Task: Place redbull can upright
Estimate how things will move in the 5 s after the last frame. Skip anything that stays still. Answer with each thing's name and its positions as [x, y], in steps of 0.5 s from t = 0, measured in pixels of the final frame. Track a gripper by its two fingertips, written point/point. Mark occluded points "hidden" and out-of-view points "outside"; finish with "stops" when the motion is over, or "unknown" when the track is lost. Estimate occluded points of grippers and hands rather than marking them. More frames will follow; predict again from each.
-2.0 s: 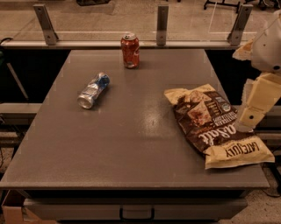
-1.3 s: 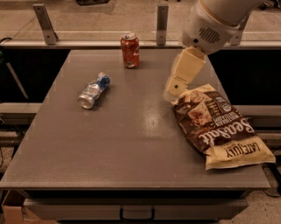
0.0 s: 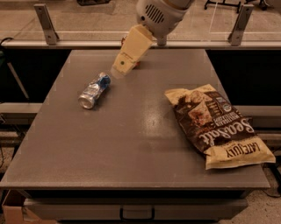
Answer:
silver and blue Red Bull can: [94, 91] [94, 90] [94, 90] [94, 91] [94, 91] [96, 90] [104, 90] [111, 88] [135, 81] [146, 66] [138, 39]
robot gripper: [115, 75]/[140, 31] [77, 61]/[115, 30] [58, 61]/[110, 46] [55, 70]/[115, 66] [67, 81]/[120, 80] [81, 89]/[123, 89] [94, 90]/[120, 89] [100, 86]/[122, 85] [123, 78]/[145, 75] [133, 62]/[156, 61] [126, 33]/[143, 29]

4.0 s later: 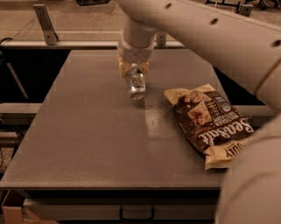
silver and blue Red Bull can: [135, 81] [146, 66] [138, 39] [134, 39] [127, 35] [116, 30] [106, 32] [102, 39] [100, 48] [99, 57] [100, 64]
robot gripper: [123, 78]/[145, 75] [133, 62]/[156, 61] [126, 33]/[143, 29] [122, 33]/[139, 28] [114, 28]/[131, 22] [103, 23]/[119, 17] [94, 27]/[110, 20] [89, 35]/[106, 27] [88, 45]/[105, 36] [88, 54]/[105, 44] [88, 62]/[105, 50]

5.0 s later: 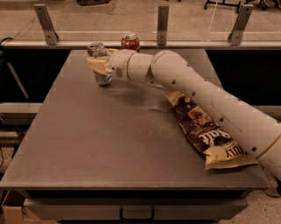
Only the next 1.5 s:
robot gripper: [88, 62]/[105, 50] [89, 63]/[106, 52] [89, 67]/[109, 54] [88, 75]/[122, 51]

